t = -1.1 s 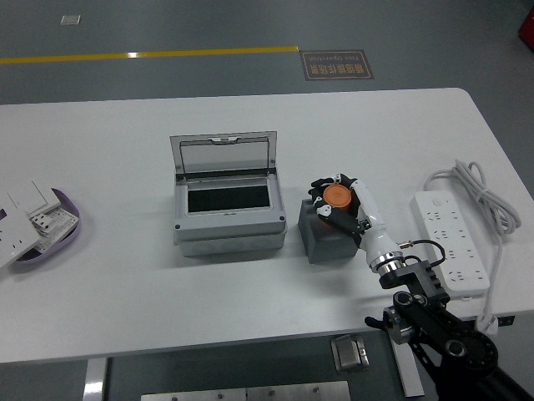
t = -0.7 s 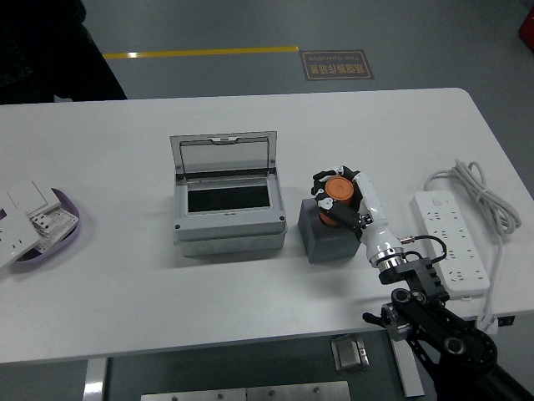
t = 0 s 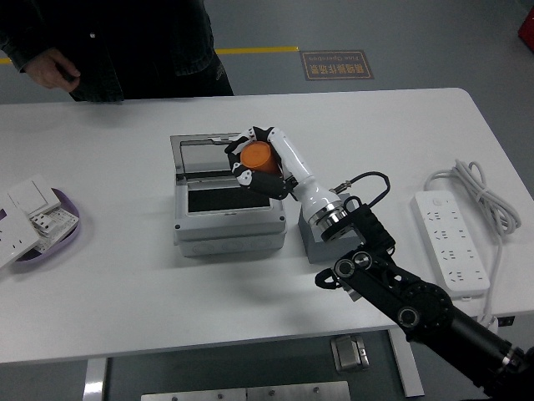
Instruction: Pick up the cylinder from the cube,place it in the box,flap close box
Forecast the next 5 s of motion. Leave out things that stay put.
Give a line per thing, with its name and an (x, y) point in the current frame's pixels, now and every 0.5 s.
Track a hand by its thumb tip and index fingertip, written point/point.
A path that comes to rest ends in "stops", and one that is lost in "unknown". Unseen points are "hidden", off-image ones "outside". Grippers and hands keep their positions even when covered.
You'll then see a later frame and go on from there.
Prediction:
orange cylinder: (259, 164) (239, 185) (239, 185) (239, 190) (234, 200) hidden hidden hidden hidden hidden hidden
transparent hinged box lid: (224, 154) (224, 154) (225, 161) (224, 155) (224, 154) (224, 155) (225, 156) (227, 174) (229, 195) stops
white and black robot hand: (234, 168)/(226, 151) (212, 198)/(204, 186) (216, 200)/(207, 189) (219, 205)/(203, 183) (212, 211)/(197, 180) (179, 155)/(172, 116) (215, 159)/(209, 124) (223, 188)/(216, 153) (230, 193)/(225, 163) (316, 117)/(315, 90) (425, 140)/(429, 108)
human hand on the left: (78, 75)/(72, 89) (170, 104)/(169, 124) (193, 145)/(175, 163) (190, 151)/(174, 175) (188, 150)/(174, 177) (193, 140)/(174, 179) (194, 139)/(174, 178) (196, 146)/(173, 179) (184, 138)/(169, 168) (88, 91)/(99, 104) outside
human hand on the right: outside outside (272, 143)/(294, 170) (258, 150)/(279, 170) (257, 147)/(279, 171) (254, 136)/(282, 167) (254, 136)/(282, 172) (256, 144)/(287, 168) (267, 148)/(294, 165) outside outside

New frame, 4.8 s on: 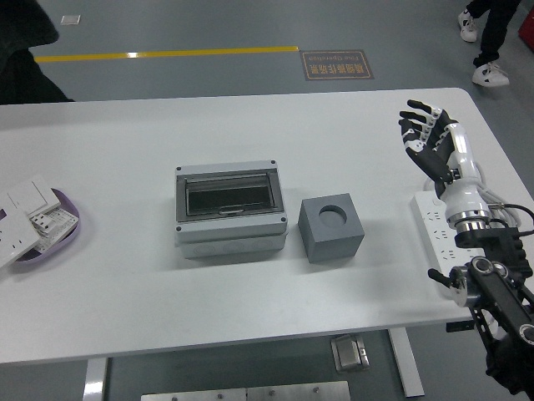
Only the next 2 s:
white and black robot hand: (404, 130)/(407, 103) (456, 155)/(461, 116) (446, 165)/(451, 125) (456, 155)/(462, 114) (462, 150)/(469, 107)

